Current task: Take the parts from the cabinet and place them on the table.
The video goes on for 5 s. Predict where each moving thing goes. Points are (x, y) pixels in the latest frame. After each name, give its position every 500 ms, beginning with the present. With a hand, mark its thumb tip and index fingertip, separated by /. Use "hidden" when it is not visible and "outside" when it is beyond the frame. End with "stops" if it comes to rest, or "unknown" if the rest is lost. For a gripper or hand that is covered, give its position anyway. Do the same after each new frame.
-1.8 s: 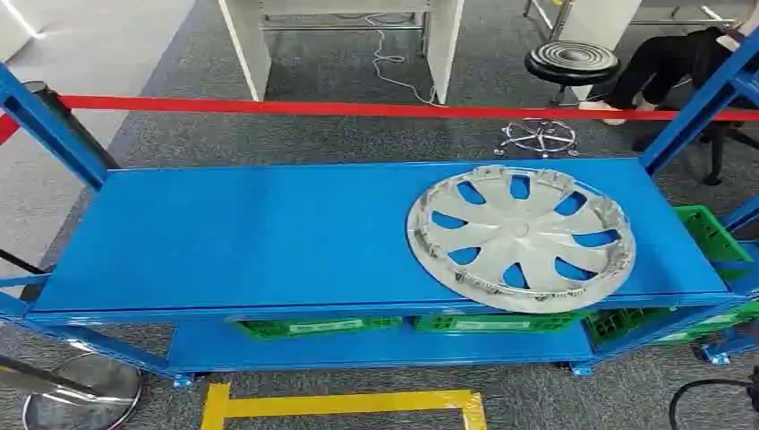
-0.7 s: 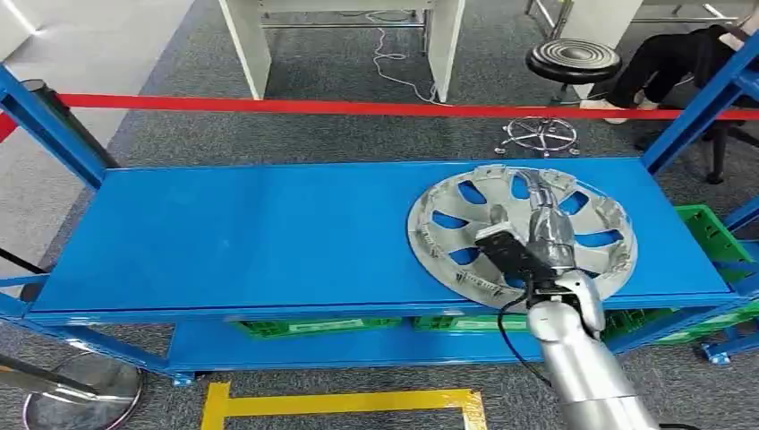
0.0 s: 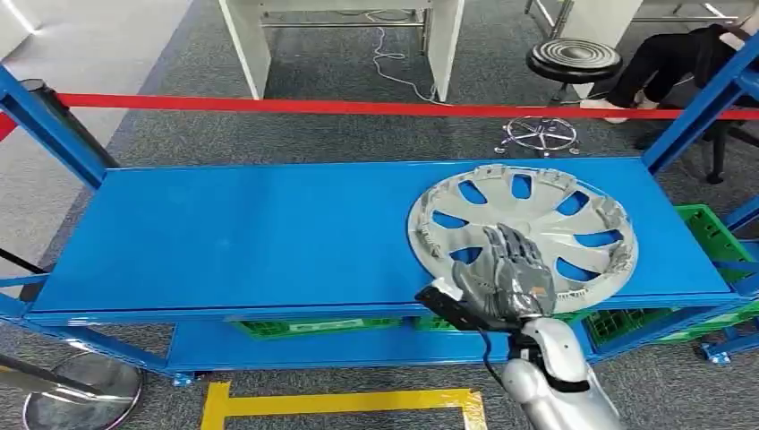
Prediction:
grey plastic hubcap: (522, 238) (522, 238) (522, 238) (521, 237) (520, 235) (519, 231) (519, 230) (518, 230) (516, 230) (513, 229) (508, 231)
right robot hand: (458, 264)/(487, 228) (467, 284)/(494, 246) (480, 301)/(504, 258) (505, 302)/(521, 260) (524, 302)/(533, 261) (513, 304)/(529, 260) (500, 308)/(522, 263) (502, 307)/(519, 260) (512, 308)/(516, 258) (517, 307)/(513, 258) (515, 306)/(516, 270)

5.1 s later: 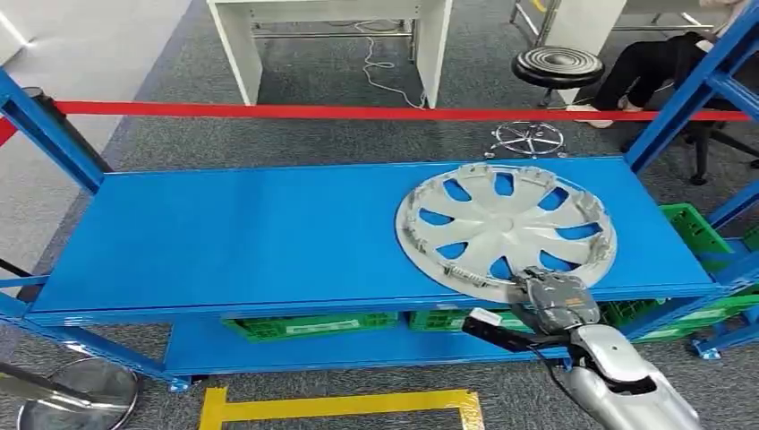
grey plastic hubcap: (506, 232) (506, 238) (524, 240) (542, 242) (561, 251) (580, 259) (601, 268) (629, 276) (654, 280) (657, 278) (633, 279)
right robot hand: (515, 305)/(517, 274) (516, 309)/(512, 276) (545, 306)/(540, 273) (574, 304)/(567, 271) (605, 305)/(597, 267) (637, 306)/(626, 263) (665, 307)/(654, 260) (684, 311)/(676, 262) (696, 314)/(689, 262) (701, 313)/(694, 256) (687, 310)/(676, 257)

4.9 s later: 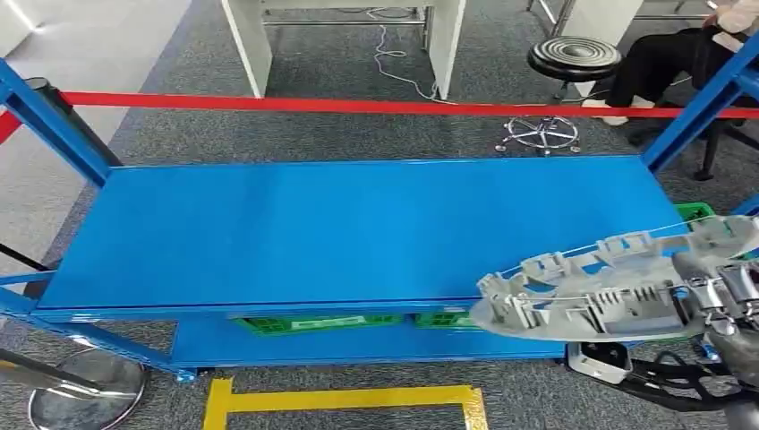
grey plastic hubcap: (640, 279) (605, 278) (581, 267) (585, 283) (589, 299) (598, 299) (599, 306) (600, 325) (609, 337) (614, 343) (610, 347)
right robot hand: (693, 311)/(682, 258) (664, 306)/(652, 254) (617, 297)/(595, 247) (616, 300)/(595, 255) (614, 303)/(595, 263) (614, 304)/(594, 263) (624, 313)/(605, 272) (643, 333)/(624, 290) (649, 345)/(629, 301) (650, 352)/(629, 307) (646, 356)/(624, 312)

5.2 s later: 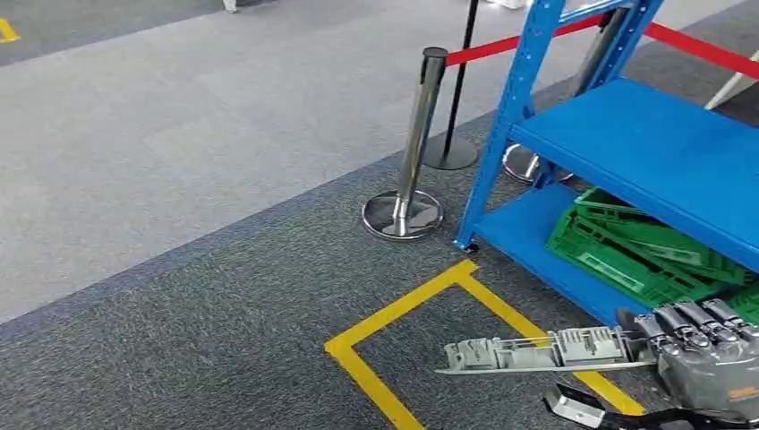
grey plastic hubcap: (602, 348) (621, 353) (595, 345) (590, 340) (569, 336) (602, 336) (572, 333) (584, 324) (584, 325) (586, 325) (571, 327)
white curved plastic cover: hidden hidden hidden hidden hidden hidden hidden hidden hidden (12, 122) (101, 100)
right robot hand: (645, 358)/(624, 314) (645, 359)/(624, 315) (635, 354)/(615, 313) (622, 348)/(603, 306) (613, 344)/(595, 305) (606, 343)/(586, 299) (599, 341)/(580, 298) (595, 331)/(574, 289) (596, 331)/(575, 286) (596, 331)/(575, 286) (603, 332)/(580, 289)

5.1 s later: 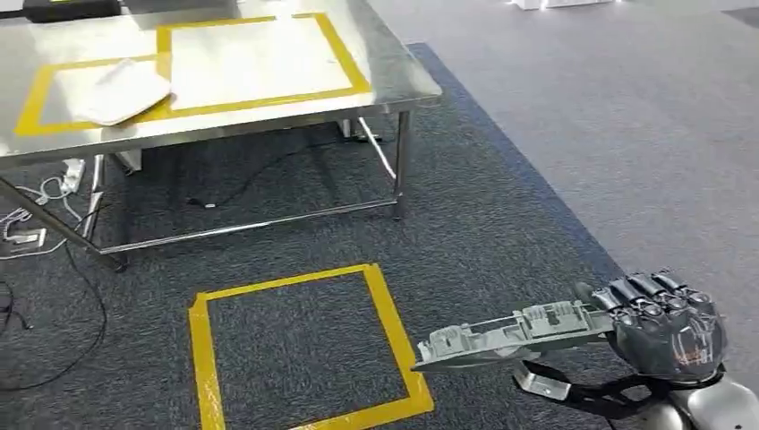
grey plastic hubcap: (567, 328) (581, 325) (567, 329) (565, 329) (564, 329) (575, 329) (594, 315) (636, 277) (678, 243) (688, 220) (608, 186)
white curved plastic cover: (123, 94) (154, 97) (180, 94) (184, 104) (188, 113) (185, 127) (185, 140) (190, 155) (185, 176) (178, 195) (160, 213)
right robot hand: (605, 333)/(581, 290) (606, 329)/(582, 285) (606, 334)/(585, 290) (606, 334)/(584, 291) (606, 335)/(584, 292) (604, 334)/(581, 292) (631, 319)/(611, 272) (701, 274)/(688, 220) (741, 240)/(732, 184) outside outside

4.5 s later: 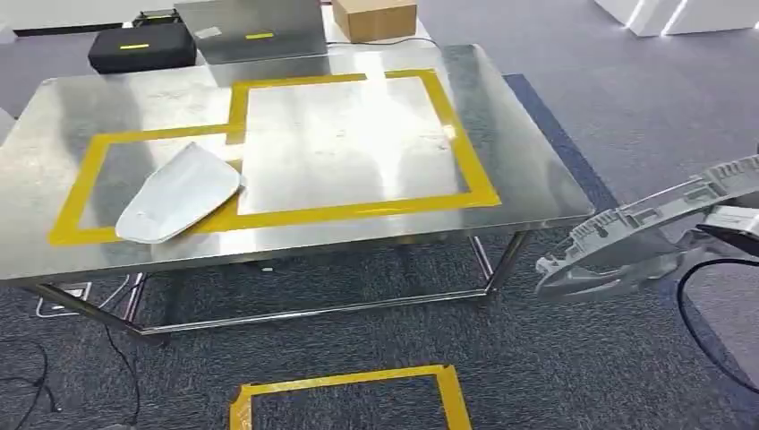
grey plastic hubcap: (688, 220) (608, 186) (528, 153) (432, 142) (311, 164) (280, 173) (225, 170) (248, 162) (271, 153) (284, 162) (287, 184)
white curved plastic cover: (178, 195) (160, 213) (142, 231) (135, 241) (145, 239) (151, 239) (151, 239) (152, 239) (152, 239) (152, 236) (141, 230)
right robot hand: outside outside outside (486, 57)/(476, 18) (332, 86)/(315, 48) (285, 100)/(251, 39) (235, 119)/(184, 39) (280, 132)/(249, 69) (326, 146)/(314, 99) (359, 178)/(356, 153) (343, 209)/(330, 186)

